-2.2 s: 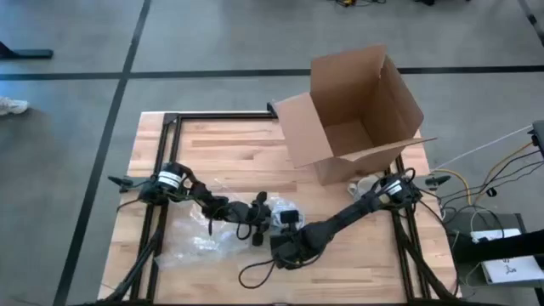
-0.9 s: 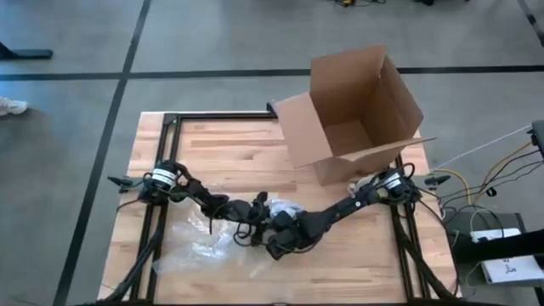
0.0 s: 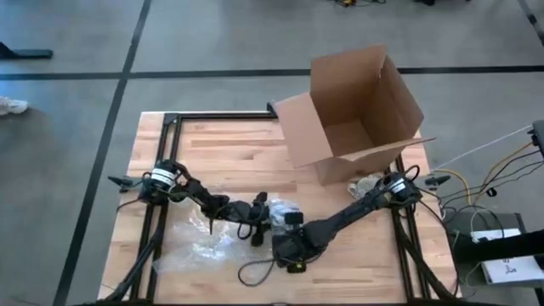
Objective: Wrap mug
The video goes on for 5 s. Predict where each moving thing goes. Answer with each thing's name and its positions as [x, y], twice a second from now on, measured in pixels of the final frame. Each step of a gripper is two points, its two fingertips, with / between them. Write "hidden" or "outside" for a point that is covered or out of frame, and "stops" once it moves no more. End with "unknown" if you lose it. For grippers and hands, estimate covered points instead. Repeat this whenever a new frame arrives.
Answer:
left gripper: [280, 220]/[280, 225] [280, 220]/[280, 225] [280, 220]/[280, 225] [280, 219]/[279, 225] [274, 216]/[273, 225] [266, 218]/[263, 228] [257, 210]/[255, 218] [272, 206]/[268, 222] [286, 202]/[280, 225] [284, 203]/[279, 218] [272, 200]/[269, 209]
right gripper: [282, 220]/[295, 221] [280, 223]/[293, 221] [280, 222]/[290, 221] [281, 219]/[288, 219] [281, 217]/[288, 217] [281, 217]/[288, 217] [281, 217]/[288, 217] [282, 217]/[289, 217] [282, 217]/[289, 217] [283, 217]/[290, 217] [279, 215]/[285, 215]

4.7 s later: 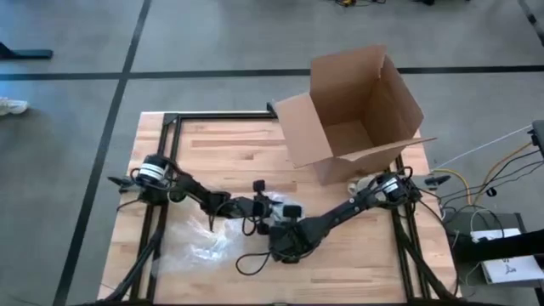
white patterned mug: [281, 210] [273, 208] [270, 205] stops
clear bubble wrap sheet: [199, 239] [195, 244] [195, 248] stops
left gripper: [283, 203]/[279, 215] [267, 199]/[265, 206] [262, 197]/[263, 203] stops
right gripper: [283, 217]/[290, 217] [276, 213]/[283, 213] [271, 210]/[277, 209] [266, 209]/[271, 208] [265, 208]/[270, 208] [265, 208]/[271, 209] [265, 209]/[272, 209] stops

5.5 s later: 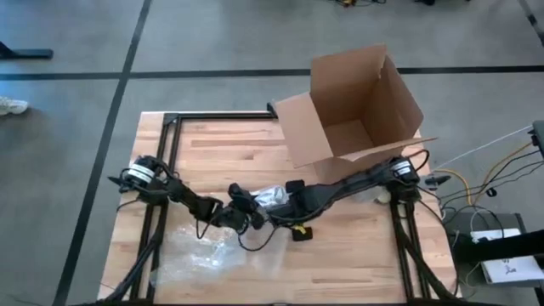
white patterned mug: [272, 199] [270, 189] [270, 183] [271, 187] [270, 192] [268, 193] [267, 193] [268, 194] [270, 195] hidden hidden
bubble wrap sheet: [269, 219] [270, 208] [268, 202] [267, 203] [265, 205] [261, 206] [259, 207] [261, 207] [268, 207] [271, 214] [274, 223]
left gripper: [258, 196]/[260, 201] [257, 186]/[259, 191] [257, 183]/[260, 189] [259, 188]/[261, 196] [257, 196]/[258, 206] [248, 201]/[248, 211] [253, 181]/[252, 187] [263, 175]/[262, 181] [268, 185]/[265, 194] [270, 192]/[267, 203] [274, 199]/[272, 211]
right gripper: [271, 209]/[277, 215] [279, 223]/[285, 231] [274, 217]/[281, 223] [272, 209]/[280, 212] [273, 207]/[280, 209] [274, 206]/[280, 208] [273, 205]/[279, 208] [270, 204]/[276, 207] [266, 200]/[270, 203] [263, 202]/[267, 206] [264, 209]/[269, 214]

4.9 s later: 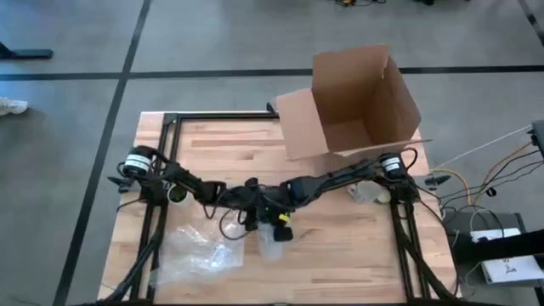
bubble wrap sheet: [271, 223] [284, 226] [286, 227] [286, 228] [286, 229] [284, 229] [282, 228] [282, 222] [283, 218] [285, 217] [288, 216]
left gripper: [272, 198]/[269, 210] [283, 203]/[280, 215] [265, 205]/[263, 219] [269, 216]/[268, 228] [276, 228]/[277, 235] [276, 227]/[277, 233] [275, 223]/[276, 229] [273, 218]/[274, 227] [271, 210]/[274, 222] [275, 204]/[277, 215] [277, 203]/[278, 213]
right gripper: [263, 208]/[267, 212] [271, 214]/[275, 218] [273, 220]/[277, 224] [272, 221]/[276, 226] [271, 221]/[276, 227] [275, 219]/[280, 230] [269, 226]/[276, 236] [270, 220]/[276, 228] [273, 214]/[278, 221] [275, 211]/[280, 220] [282, 210]/[287, 221]

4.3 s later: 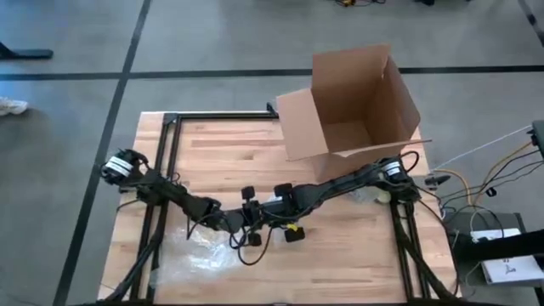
white patterned mug: [282, 208] [285, 207] [287, 207] [287, 207] [287, 202] [285, 198] [282, 198] stops
bubble wrap sheet: [284, 217] [287, 216] [289, 216] [288, 216] [288, 211] [286, 207] [283, 207] stops
left gripper: [275, 204]/[277, 216] [276, 204]/[278, 214] [277, 203]/[278, 212] [277, 203]/[277, 211] [276, 202]/[277, 211] [276, 201]/[277, 209] [277, 199]/[278, 207] [277, 196]/[278, 204] [269, 197]/[270, 205] [265, 198]/[267, 206] [270, 198]/[272, 205]
right gripper: [272, 212]/[277, 219] [279, 211]/[284, 220] [288, 216]/[293, 226] [287, 223]/[292, 233] [282, 214]/[287, 221] [280, 209]/[284, 215] [276, 207]/[280, 212] [272, 205]/[275, 210] stops

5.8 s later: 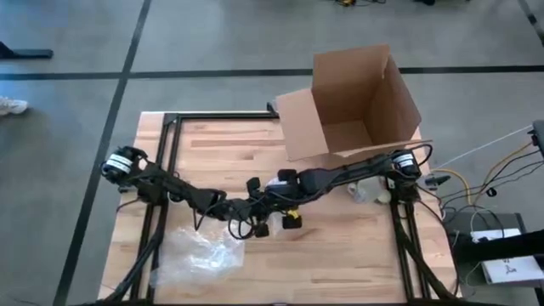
white patterned mug: [280, 193] hidden [280, 194] hidden hidden hidden hidden hidden hidden hidden [294, 201]
bubble wrap sheet: [279, 204] [280, 203] [280, 204] [282, 204] [285, 205] [286, 205] [290, 205] stops
left gripper: [277, 199]/[280, 205] [277, 199]/[280, 205] [276, 198]/[279, 206] [280, 197]/[282, 207] [283, 197]/[286, 209] [274, 210]/[275, 219] [275, 215]/[276, 224] [284, 210]/[286, 223] stops

